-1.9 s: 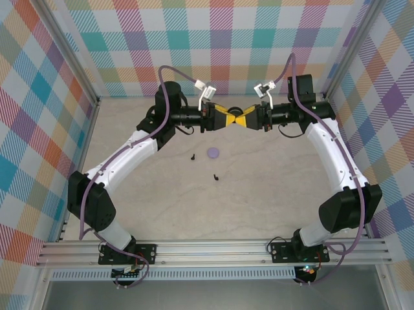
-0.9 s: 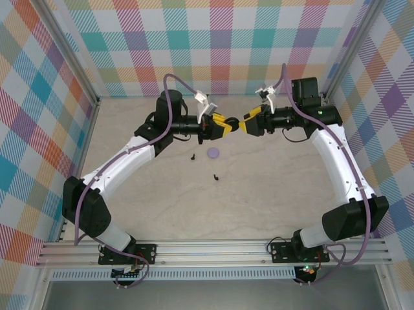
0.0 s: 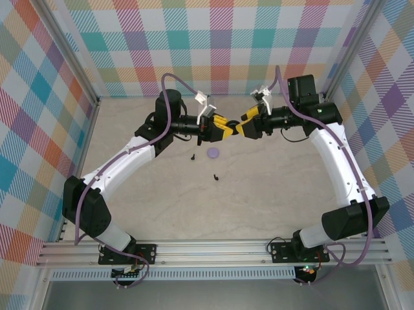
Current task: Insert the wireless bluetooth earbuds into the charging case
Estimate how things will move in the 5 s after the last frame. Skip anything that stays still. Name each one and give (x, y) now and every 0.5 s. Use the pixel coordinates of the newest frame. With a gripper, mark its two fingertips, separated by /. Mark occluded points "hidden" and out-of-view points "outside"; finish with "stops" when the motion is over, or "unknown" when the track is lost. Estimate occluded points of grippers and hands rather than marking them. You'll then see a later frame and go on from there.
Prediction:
black charging case: (233, 127) (233, 126) (233, 129) (231, 130) (223, 131) (215, 132) (212, 130) stops
black earbud: (216, 177) (216, 177) (216, 177) (216, 177) (216, 177) (216, 177) (216, 177) (217, 177) (221, 177) (231, 176) (236, 175)
robot's left gripper: (232, 128)/(232, 131) (232, 127)/(232, 131) (232, 131)/(232, 134) (227, 132)/(227, 135) (221, 130)/(221, 134) (213, 134)/(214, 137) (209, 132)/(210, 135) stops
robot's right gripper: (237, 128)/(241, 119) (237, 127)/(243, 118) (239, 121)/(247, 113) (246, 119)/(259, 113) (246, 135)/(258, 134) (232, 160)/(241, 159) (218, 173)/(225, 172) (212, 177)/(219, 175) (217, 177)/(221, 176) (230, 175)/(234, 174) (231, 173)/(239, 170)

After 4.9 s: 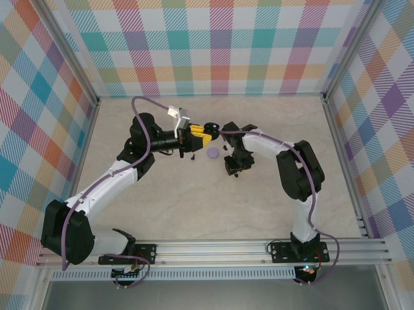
robot's right gripper: (232, 173)/(240, 171) (228, 174)/(233, 173) (231, 179)/(235, 178) (235, 179)/(240, 178) (240, 176)/(247, 175) (238, 168)/(244, 168) (231, 171)/(239, 171) (230, 171)/(240, 171) (232, 170)/(241, 169) (235, 166)/(244, 166) (234, 166)/(242, 165)

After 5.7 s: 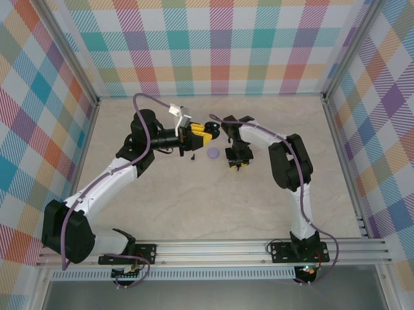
black charging case: (212, 130) (212, 130) (211, 130) (208, 127) (206, 128) (205, 133) (207, 139) (215, 143) (217, 144) stops
black earbud: (238, 168) (238, 168) (239, 168) (243, 167) (243, 164) (243, 160) hidden hidden hidden hidden hidden
robot's left gripper: (209, 132)/(210, 135) (209, 132)/(210, 135) (209, 131)/(210, 134) (205, 128)/(207, 130) (204, 129)/(206, 131) (202, 134)/(205, 135) (207, 141)/(209, 142) (214, 146)/(216, 148) (217, 146)/(218, 149) (218, 145)/(220, 148) (219, 145)/(221, 147)
robot's right gripper: (235, 167)/(240, 166) (235, 166)/(239, 166) (237, 166)/(240, 166) (241, 164)/(244, 164) (241, 162)/(244, 162) (240, 152)/(243, 152) (233, 139)/(236, 139) (225, 136)/(228, 136) (220, 138)/(223, 137) stops

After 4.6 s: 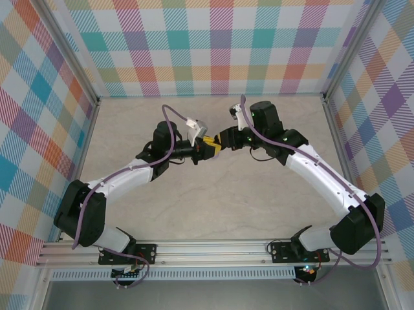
black charging case: (219, 142) (220, 142) (220, 141) (220, 141) (221, 141) (221, 141) (211, 132) (195, 119) (190, 116) stops
black earbud: hidden hidden hidden hidden hidden (220, 137) (211, 128) (194, 114) (190, 111) stops
robot's left gripper: (219, 145)/(220, 147) (219, 145)/(221, 147) (219, 145)/(221, 147) (219, 144)/(221, 147) (219, 144)/(221, 146) (220, 144)/(221, 147) (213, 136)/(214, 138) (191, 121)/(193, 123) (187, 116)/(189, 118) (188, 118)/(190, 120) (189, 118)/(191, 121)
robot's right gripper: (219, 136)/(222, 135) (219, 136)/(222, 134) (218, 138)/(221, 137) (217, 139)/(221, 138) (214, 139)/(223, 136) (221, 133)/(231, 129) (241, 133)/(254, 132) (213, 146)/(223, 145) (192, 155)/(200, 154) (190, 160)/(198, 158) (189, 157)/(197, 155)

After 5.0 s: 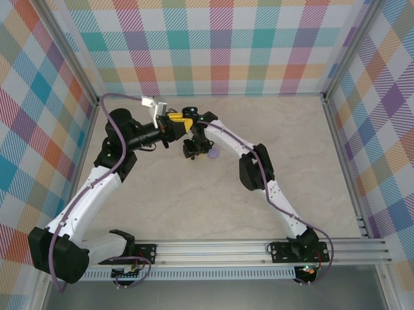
black charging case: (190, 116) (192, 118) (194, 120) (208, 129) (212, 130) stops
black earbud: (189, 110) (191, 113) (193, 115) (208, 123) (212, 125) stops
black earbud: (193, 157) (198, 163) (204, 169) (227, 178) (236, 173) (236, 173) (236, 173) (237, 174) stops
robot's left gripper: (189, 118)/(191, 121) (190, 120)/(192, 122) (193, 123)/(195, 125) (207, 131)/(208, 134) (211, 133)/(212, 136) stops
robot's right gripper: (189, 157)/(197, 155) (193, 157)/(197, 155) (202, 167)/(204, 166) (225, 175)/(228, 174) (234, 170)/(240, 169) (233, 163)/(238, 163) (234, 167)/(236, 167) (238, 171)/(241, 170) (240, 178)/(243, 177) (237, 173)/(244, 171) (233, 173)/(241, 173)

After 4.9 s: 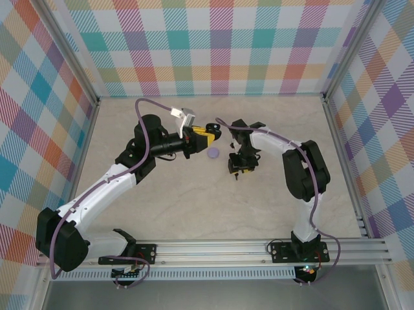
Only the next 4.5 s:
black charging case: (213, 132) (213, 132) (213, 132) (213, 132) (213, 132) (213, 132) (211, 137) (209, 142) (210, 145) (213, 147)
black earbud: (213, 127) (213, 127) (213, 128) (213, 128) (213, 128) (213, 128) (211, 133) (209, 138) (210, 141) (213, 143)
black earbud: (236, 177) (236, 177) (236, 177) (236, 177) (237, 176) (237, 176) (239, 169) (240, 163) (239, 155) hidden
robot's left gripper: (212, 134)/(213, 137) (212, 134)/(214, 137) (212, 135)/(214, 137) (212, 135)/(214, 138) (212, 136)/(214, 138) (211, 135)/(213, 138) (210, 134)/(212, 136) (208, 141)/(210, 142) (208, 148)/(211, 149) (213, 149)/(215, 150)
robot's right gripper: (233, 173)/(242, 172) (232, 176)/(240, 175) (233, 175)/(240, 174) (233, 175)/(239, 174) (234, 175)/(238, 174) (235, 172)/(239, 172) (239, 164)/(244, 164) (240, 158)/(244, 159) (239, 149)/(244, 150) (234, 141)/(238, 142)

